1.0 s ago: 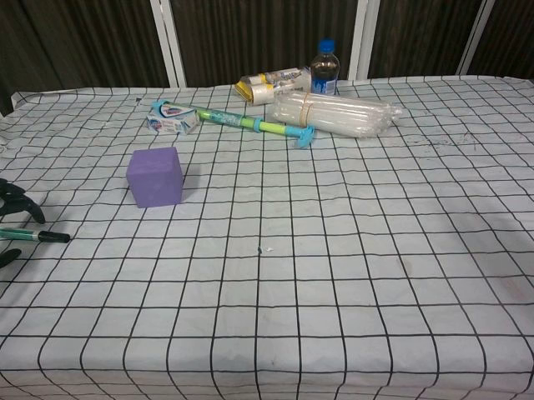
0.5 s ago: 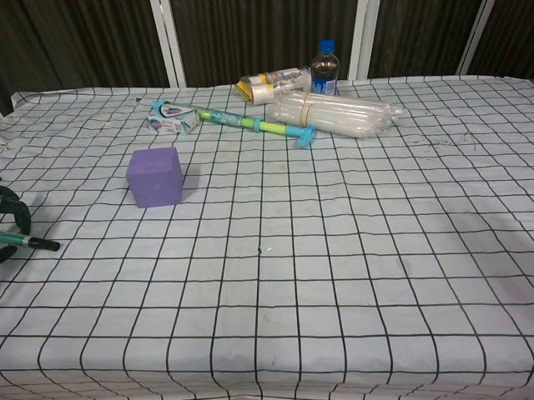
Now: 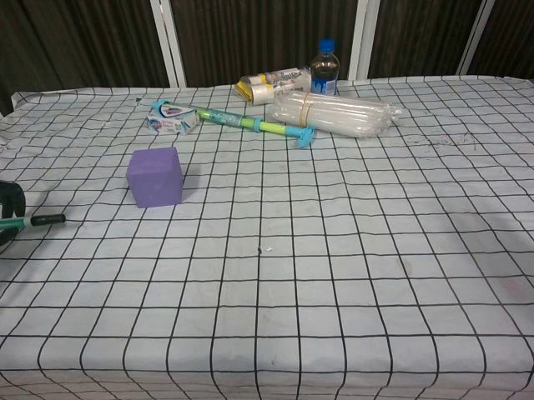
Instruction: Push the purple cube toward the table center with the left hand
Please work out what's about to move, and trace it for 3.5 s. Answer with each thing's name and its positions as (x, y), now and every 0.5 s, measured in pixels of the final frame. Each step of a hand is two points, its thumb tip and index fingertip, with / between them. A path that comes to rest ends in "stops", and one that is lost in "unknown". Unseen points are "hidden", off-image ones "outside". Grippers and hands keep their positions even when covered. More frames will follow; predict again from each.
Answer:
purple cube: (155, 177) (155, 177) (168, 176) (213, 176) (252, 176) (267, 177) stops
green marker with black cap: (25, 222) (44, 177) (88, 177) (149, 173) (175, 168) (90, 192) (75, 229) (75, 229)
left robot hand: (17, 230)/(20, 216) (43, 185)/(44, 172) (88, 184)/(89, 171) (148, 180)/(149, 167) (174, 175)/(175, 161) (88, 200)/(90, 185) (71, 238)/(86, 212) (12, 243)/(40, 156)

